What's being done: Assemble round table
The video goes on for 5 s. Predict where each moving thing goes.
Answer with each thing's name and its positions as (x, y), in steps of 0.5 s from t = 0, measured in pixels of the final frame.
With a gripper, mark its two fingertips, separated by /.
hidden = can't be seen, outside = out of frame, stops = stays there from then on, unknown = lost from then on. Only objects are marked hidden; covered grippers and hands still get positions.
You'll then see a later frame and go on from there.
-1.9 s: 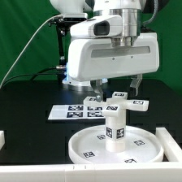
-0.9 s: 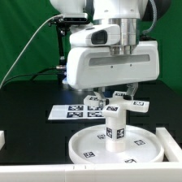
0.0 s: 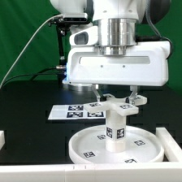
gripper: (106, 105)/(127, 107) (109, 104)/(124, 108) (105, 98)/(134, 101) (104, 95)/(136, 93) (108, 99)/(133, 93) (109, 101)/(132, 95) (107, 108)/(129, 101) (107, 109)/(127, 104) (107, 108)/(127, 106) (106, 106)/(127, 108) (109, 105)/(124, 109)

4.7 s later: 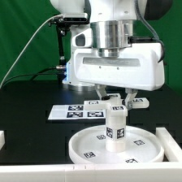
gripper: (107, 105)/(126, 108) (110, 104)/(123, 109) (106, 98)/(130, 101) (106, 95)/(138, 94) (104, 98)/(132, 93) (105, 101)/(125, 94) (109, 106)/(125, 99) (107, 109)/(123, 103) (107, 107)/(124, 104) (105, 106)/(127, 106) (105, 104)/(125, 106)

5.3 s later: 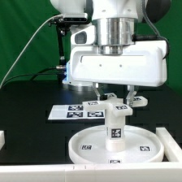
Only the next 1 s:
gripper: (106, 104)/(125, 106) (110, 104)/(123, 108) (115, 104)/(119, 108)

